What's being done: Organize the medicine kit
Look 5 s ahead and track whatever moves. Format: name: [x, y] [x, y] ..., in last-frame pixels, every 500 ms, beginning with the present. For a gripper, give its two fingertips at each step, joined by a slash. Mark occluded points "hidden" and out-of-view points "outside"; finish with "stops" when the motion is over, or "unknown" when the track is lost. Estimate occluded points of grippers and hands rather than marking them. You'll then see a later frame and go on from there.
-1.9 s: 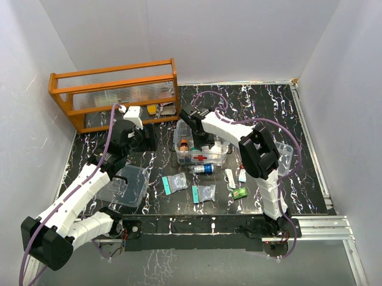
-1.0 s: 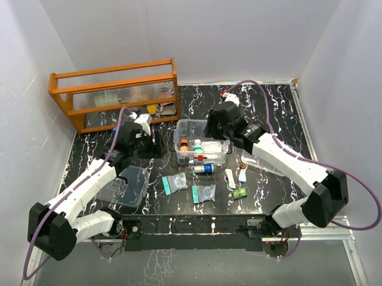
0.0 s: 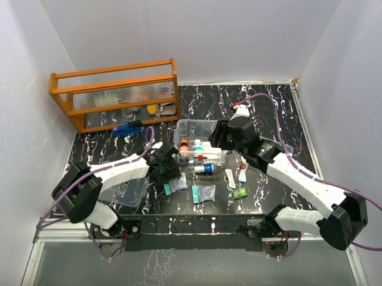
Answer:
clear pouch with teal header: [175, 183] [175, 183] [174, 183] [172, 181] [159, 166] [158, 153] [157, 168] [158, 174] [158, 173] [159, 171] [159, 167]
robot's left gripper: [169, 181]/[178, 177] [168, 182]/[175, 179] [172, 182]/[173, 181] [170, 181]/[171, 181] [157, 166]/[158, 166] [160, 135]/[160, 135] [155, 148]/[163, 147] [148, 181]/[161, 174] [154, 184]/[164, 172] [154, 182]/[159, 173] [154, 171]/[154, 171]
robot's right gripper: [210, 137]/[219, 138] [210, 137]/[218, 138] [210, 137]/[219, 138] [209, 138]/[217, 139] [195, 140]/[203, 140] [180, 140]/[187, 136] [180, 139]/[187, 137] [184, 141]/[192, 140] stops

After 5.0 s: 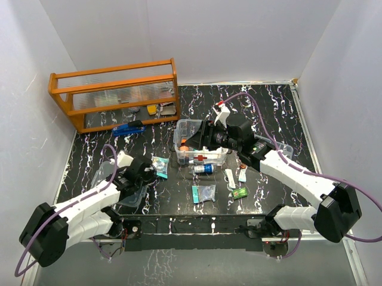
clear pouch with teal header: [159, 167] [159, 147] [175, 146] [180, 146] [184, 147] [192, 130] [207, 141] [209, 145] [212, 147] stops
robot's left gripper: [154, 170]/[154, 170] [159, 144]/[159, 144] [173, 145]/[173, 145] [178, 144]/[178, 144] [179, 144]/[179, 144] [159, 131]/[173, 139] [148, 131]/[163, 134] stops
robot's right gripper: [187, 142]/[195, 141] [189, 140]/[200, 135] [189, 141]/[197, 124] [187, 153]/[189, 133] [187, 147]/[187, 145] [196, 131]/[196, 130] [211, 141]/[211, 140] [211, 148]/[212, 147] [209, 151]/[212, 147] [207, 142]/[213, 135] [211, 134]/[215, 131]

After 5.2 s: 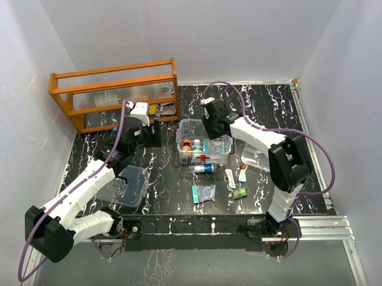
clear pouch with teal header: [204, 194] [204, 194] [204, 194] [204, 194] [204, 194] [204, 194] [202, 193] [198, 191] [190, 178] [199, 155] [197, 158]
robot's left gripper: [145, 131]/[161, 133] [145, 131]/[161, 133] [146, 131]/[161, 133] [152, 141]/[168, 143] [169, 173]/[179, 170] [182, 192]/[190, 188] [192, 191]/[197, 187] [192, 189]/[192, 189] [190, 173]/[190, 173] [200, 151]/[200, 151] [196, 155]/[196, 155]
robot's right gripper: [211, 135]/[214, 133] [212, 145]/[215, 143] [209, 146]/[215, 144] [215, 136]/[225, 136] [220, 173]/[230, 174] [216, 183]/[225, 186] [208, 190]/[213, 192] [207, 189]/[211, 190] [205, 173]/[213, 172] [204, 152]/[216, 142] [200, 162]/[204, 145]

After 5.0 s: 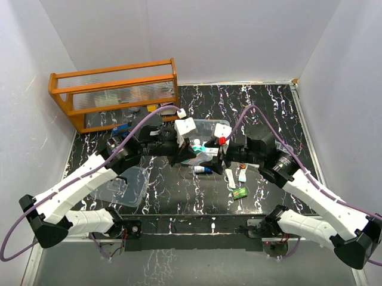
clear pouch with teal header: [197, 158] [196, 150] [199, 136] [206, 130] [209, 138] [211, 144] [212, 146] stops
robot's left gripper: [196, 155]/[196, 155] [187, 148]/[189, 153] [157, 134]/[173, 142] [145, 133]/[161, 135] [148, 136]/[163, 137] [148, 135]/[163, 136] [148, 135]/[162, 136] [148, 135]/[162, 136] [148, 135]/[162, 136] [148, 135]/[163, 136] [151, 143]/[165, 142]
robot's right gripper: [200, 162]/[203, 146] [195, 157]/[195, 155] [203, 130]/[203, 129] [213, 135]/[213, 134] [219, 145]/[220, 144] [216, 149]/[217, 148] [214, 154]/[216, 149] [209, 151]/[214, 143] [209, 152]/[214, 145] [203, 130]/[211, 123] [209, 137]/[221, 134]

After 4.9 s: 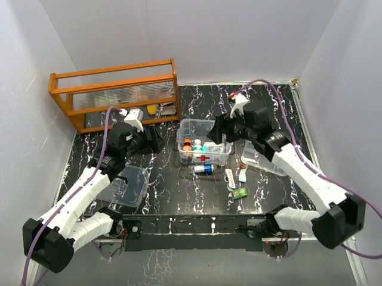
blue and white bandage roll: [204, 169] [204, 169] [204, 169] [204, 169] [203, 168] [202, 166] [205, 159] [212, 141] [213, 129] [210, 131] [209, 135]
robot's left gripper: [150, 141]/[165, 141] [166, 162]/[176, 159] [179, 172]/[187, 167] [183, 169]/[188, 164] [187, 168]/[190, 165] [189, 167]/[189, 167] [180, 166]/[183, 163] [155, 156]/[160, 151] [141, 137]/[148, 133] stops
robot's right gripper: [208, 134]/[220, 130] [217, 144]/[227, 147] [225, 166]/[231, 169] [215, 166]/[220, 169] [212, 166]/[216, 171] [211, 165]/[211, 165] [216, 164]/[216, 164] [224, 143]/[224, 143] [223, 126]/[223, 126] [216, 126]/[216, 126] [214, 126]/[218, 127]

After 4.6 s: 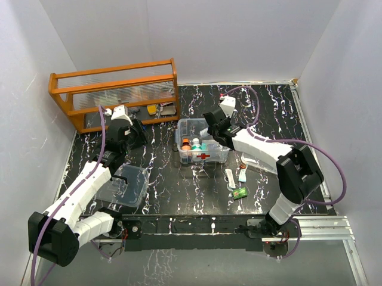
robot's right gripper: [215, 126]/[215, 126] [214, 124]/[219, 125] [211, 126]/[217, 126] [229, 123]/[244, 128] [246, 157]/[262, 164] [252, 163]/[258, 166] [240, 168]/[248, 171] [240, 172]/[243, 172] [243, 171]/[244, 171] [248, 173]/[250, 173] [249, 173]/[250, 173]

